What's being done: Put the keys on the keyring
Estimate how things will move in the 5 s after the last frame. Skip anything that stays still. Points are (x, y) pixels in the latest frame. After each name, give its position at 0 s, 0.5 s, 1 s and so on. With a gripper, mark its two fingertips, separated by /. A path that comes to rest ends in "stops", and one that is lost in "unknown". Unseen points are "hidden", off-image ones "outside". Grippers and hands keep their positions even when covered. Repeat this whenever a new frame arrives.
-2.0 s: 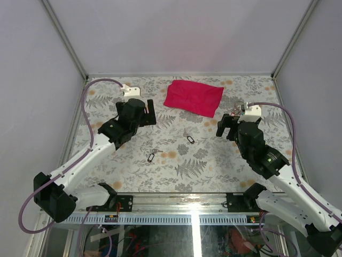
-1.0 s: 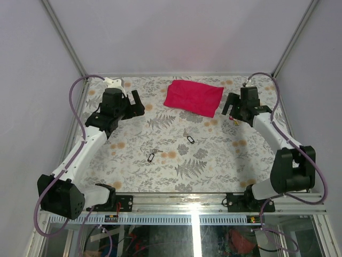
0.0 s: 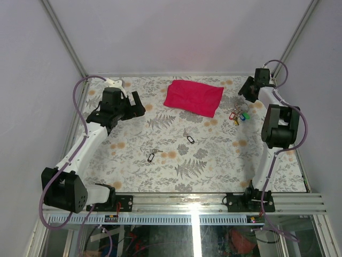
large keyring with colored tagged keys: (240, 114) (240, 114) (240, 114) (240, 112) (240, 111) (235, 112) (224, 112) (217, 113) (211, 119) (206, 128) (202, 137)
robot's left gripper: (127, 113)/(144, 109) (127, 114)/(144, 109) (126, 114)/(142, 109) (126, 114)/(142, 109) (125, 114)/(141, 109) (128, 113)/(143, 108) (138, 111)/(153, 109) (156, 99)/(171, 100) (169, 98)/(184, 105) (182, 103)/(188, 124) (191, 113)/(194, 130)
robot's right gripper: (239, 95)/(246, 99) (238, 98)/(243, 101) (235, 99)/(239, 102) (232, 100)/(235, 101) (231, 101)/(231, 101) (223, 105)/(224, 105) (218, 100)/(219, 101) (220, 100)/(220, 100) (215, 107)/(215, 107) (208, 120)/(208, 119) (202, 125)/(202, 124)

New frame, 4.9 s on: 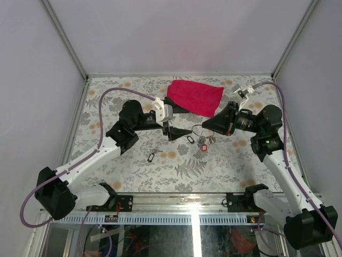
large keyring with colored tagged keys: (203, 137) (195, 135) (194, 135) (192, 133) (191, 131) stops
robot's left gripper: (190, 112)/(193, 130) (196, 118)/(196, 123) (193, 121)/(193, 122) (191, 120)/(191, 120) (189, 118)/(189, 118) (188, 121)/(188, 121) (188, 123)/(188, 124) stops
robot's right gripper: (203, 124)/(203, 124) (198, 127)/(198, 126) (197, 125)/(197, 124) (198, 128)/(199, 123) (205, 126)/(210, 117) (205, 138)/(210, 129) (199, 139)/(202, 131) (196, 139)/(198, 132) (195, 138)/(196, 134) (199, 137)/(200, 134) (200, 132)/(202, 130)

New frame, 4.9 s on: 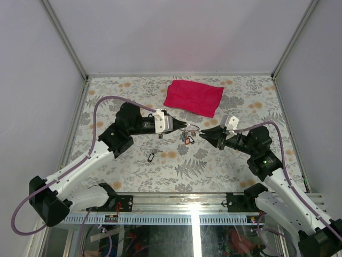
large keyring with colored tagged keys: (189, 133) (189, 130) (178, 137) (171, 141) (171, 141) (171, 140) (174, 134) (175, 129) stops
robot's left gripper: (187, 125)/(187, 125) (187, 121)/(187, 122) (181, 126)/(181, 127) (170, 138)/(170, 138) (172, 138)/(173, 138) (171, 133)/(171, 133) (173, 128)/(174, 128) (174, 119)/(174, 120) stops
robot's right gripper: (200, 134)/(201, 131) (201, 131)/(203, 128) (201, 132)/(201, 132) (201, 133)/(204, 131) (206, 129)/(213, 127) (205, 131)/(211, 126) (200, 133)/(206, 126) (184, 139)/(189, 131) (184, 132)/(187, 128) (183, 131)/(185, 128) (181, 129)/(183, 126)

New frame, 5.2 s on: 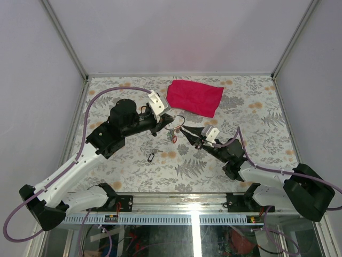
large keyring with colored tagged keys: (175, 128) (175, 128) (175, 128) (175, 128) (175, 128) (176, 129) (192, 142) (191, 149) (200, 152) (204, 149) (200, 147)
robot's left gripper: (174, 119)/(174, 119) (174, 119)/(174, 120) (174, 120)/(174, 120) (174, 120)/(174, 120) (174, 119)/(175, 120) (174, 119)/(174, 120) (171, 121)/(174, 125) (169, 121)/(176, 130) (171, 125)/(181, 134) (184, 135)/(193, 147) (194, 138)/(202, 150)
robot's right gripper: (181, 129)/(183, 126) (181, 128)/(183, 125) (182, 127)/(184, 124) (180, 127)/(183, 123) (180, 123)/(180, 123) (183, 123)/(184, 123) (193, 130)/(193, 130) (199, 141)/(199, 141) (200, 147)/(200, 147) (203, 143)/(203, 143) (203, 144)/(203, 144)

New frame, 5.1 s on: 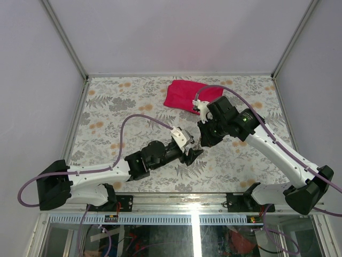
large keyring with colored tagged keys: (199, 147) (199, 149) (197, 152) (200, 156) (198, 155) (196, 152) (196, 146) (192, 150) (192, 163) (196, 177) (196, 177)
robot's left gripper: (194, 138)/(203, 150) (196, 137)/(202, 145) (196, 136)/(201, 143) (195, 135)/(202, 145) (199, 141)/(202, 146) (200, 141)/(200, 141) (199, 140)/(199, 140) (196, 140)/(197, 140) (193, 147)/(193, 147) (184, 144)/(188, 149) (177, 147)/(184, 151)
robot's right gripper: (202, 144)/(202, 144) (203, 145)/(203, 145) (206, 149)/(206, 149) (203, 152)/(203, 152) (203, 153)/(203, 153) (200, 148)/(201, 147) (199, 144)/(201, 142) (208, 143)/(212, 138) (206, 147)/(210, 140) (211, 143)/(217, 139) (208, 158)/(215, 157)

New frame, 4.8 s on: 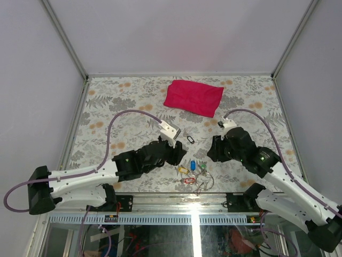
large keyring with colored tagged keys: (196, 177) (196, 177) (196, 177) (196, 177) (196, 177) (196, 177) (195, 175) (197, 169) (197, 154) (187, 136) (183, 129)
robot's left gripper: (179, 147)/(186, 151) (169, 144)/(178, 147) (171, 137)/(179, 140) (171, 136)/(180, 140) (172, 136)/(180, 140) (172, 136)/(180, 140) (172, 137)/(180, 141) (170, 129)/(180, 134) (171, 119)/(181, 126) (170, 106)/(181, 116) (172, 103)/(182, 114)
robot's right gripper: (208, 154)/(214, 153) (210, 165)/(216, 166) (208, 180)/(212, 180) (206, 184)/(210, 184) (206, 185)/(210, 185) (208, 185)/(210, 185) (208, 184)/(208, 184) (205, 165)/(205, 165) (201, 140)/(201, 140) (189, 114)/(189, 114) (184, 105)/(184, 105)

